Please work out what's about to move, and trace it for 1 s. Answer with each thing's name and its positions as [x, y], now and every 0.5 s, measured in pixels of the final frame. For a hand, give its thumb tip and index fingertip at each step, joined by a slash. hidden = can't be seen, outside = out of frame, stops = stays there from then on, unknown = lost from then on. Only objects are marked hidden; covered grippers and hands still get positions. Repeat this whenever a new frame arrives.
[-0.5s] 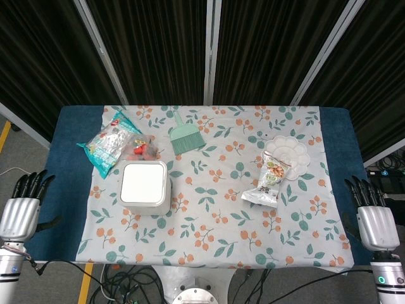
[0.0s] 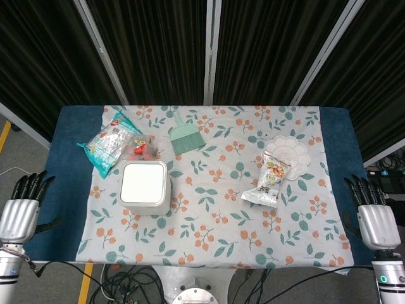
left hand: [61, 219]/[54, 177] [104, 223]/[113, 184] [133, 229]/[147, 192]
right hand: [344, 213]/[345, 179] [351, 199]/[351, 163] [351, 201]/[352, 166]

